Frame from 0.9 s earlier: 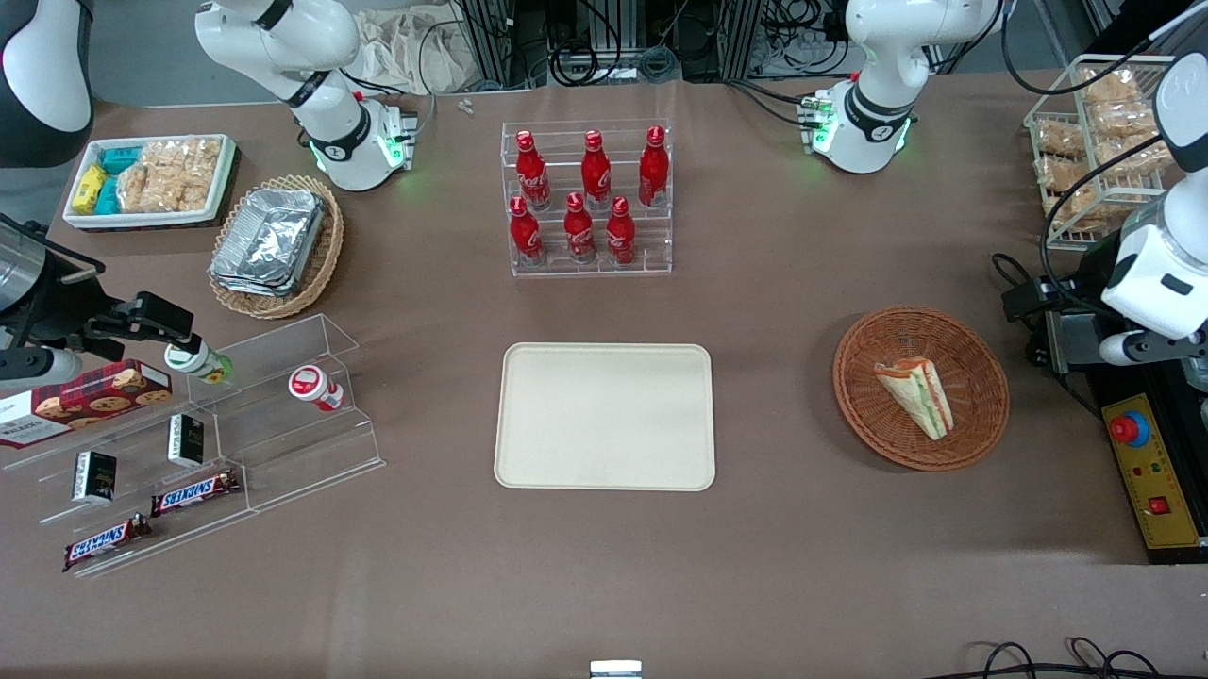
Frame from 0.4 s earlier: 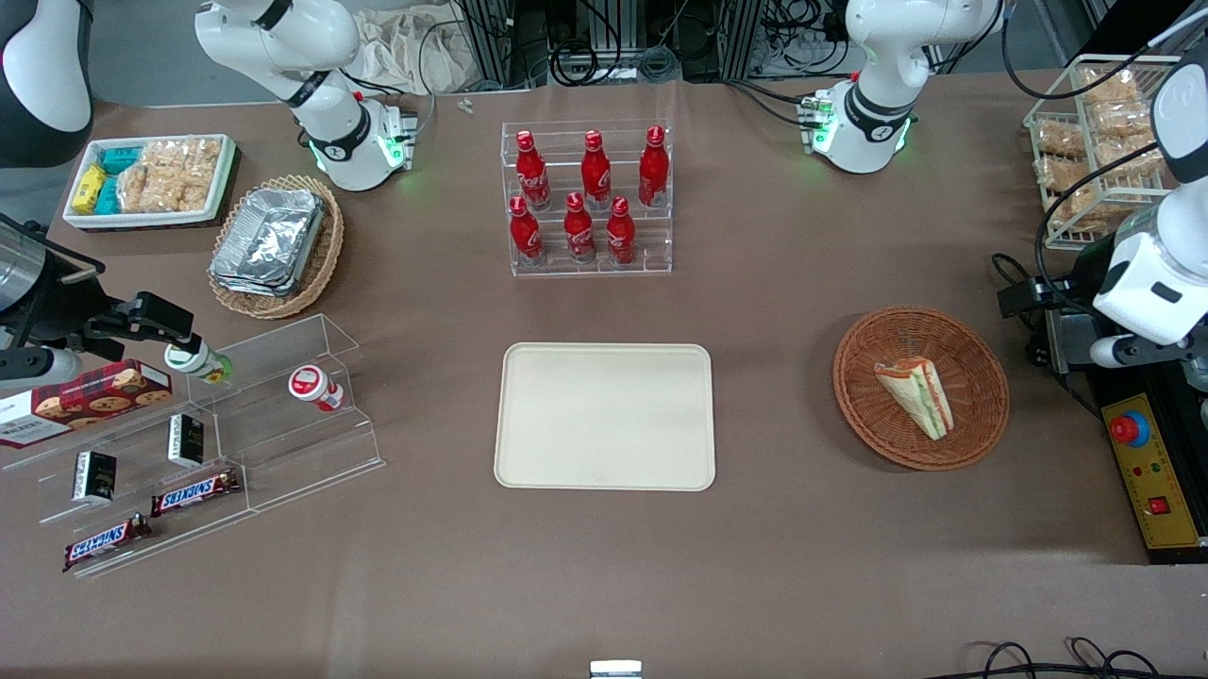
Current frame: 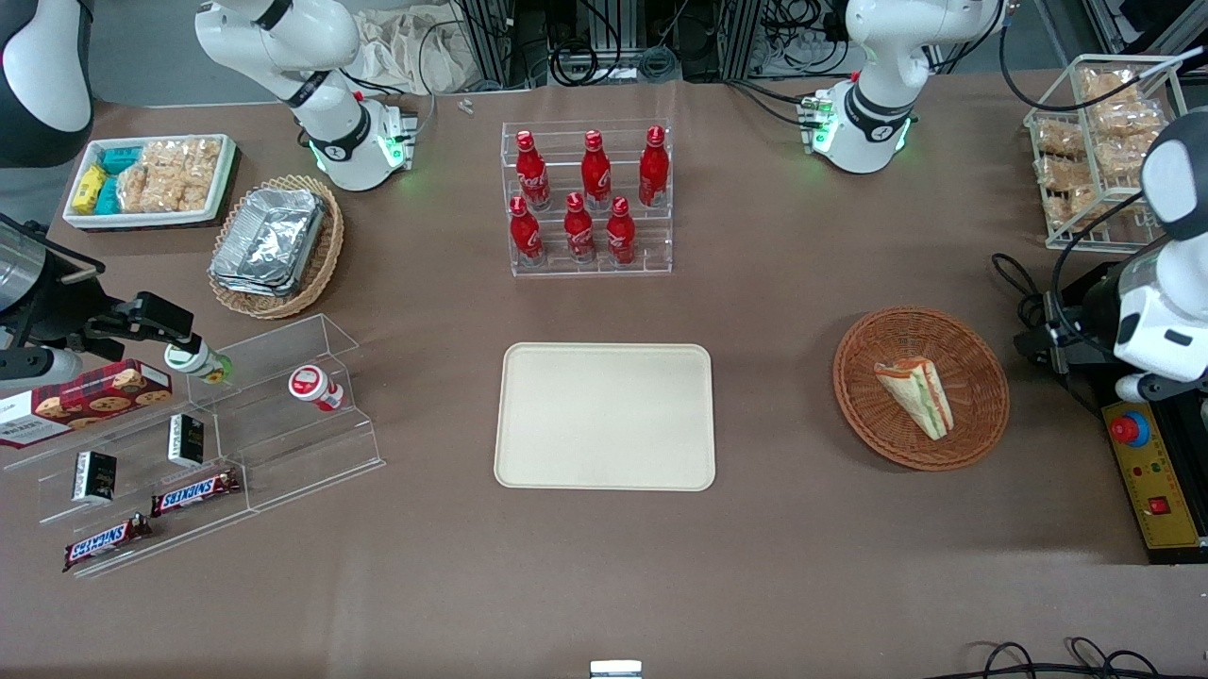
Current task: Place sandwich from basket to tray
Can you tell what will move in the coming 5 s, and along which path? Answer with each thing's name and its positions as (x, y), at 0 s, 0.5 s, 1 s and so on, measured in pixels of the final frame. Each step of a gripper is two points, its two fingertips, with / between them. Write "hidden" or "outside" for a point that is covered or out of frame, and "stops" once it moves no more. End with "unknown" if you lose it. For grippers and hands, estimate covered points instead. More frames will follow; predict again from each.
wrapped triangular sandwich: (917, 394) (917, 394) (917, 394) (917, 394) (917, 394) (927, 397) (973, 372) (943, 350) (812, 376) (729, 405) hidden
gripper: (1018, 350)/(1079, 328) (974, 379)/(1016, 345) (922, 409)/(959, 374) (911, 407)/(946, 373) (902, 402)/(934, 371) (911, 399)/(924, 385) (963, 373)/(974, 365) (975, 334)/(986, 330) (808, 357)/(819, 357) (697, 408)/(706, 408) (691, 415)/(700, 415)

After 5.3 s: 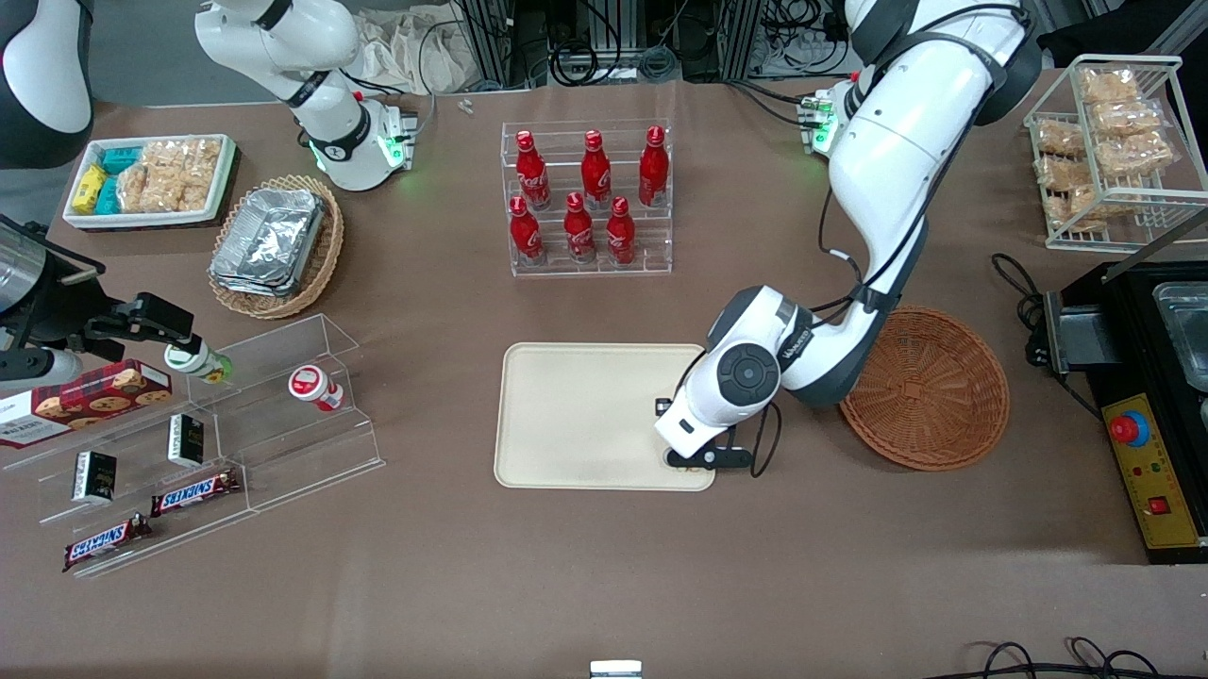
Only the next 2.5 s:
gripper: (680, 417)/(689, 417) (665, 423)/(706, 422) (749, 434)/(807, 425) (913, 374)/(978, 354) (996, 337)/(1063, 322) (1025, 328)/(1095, 315)

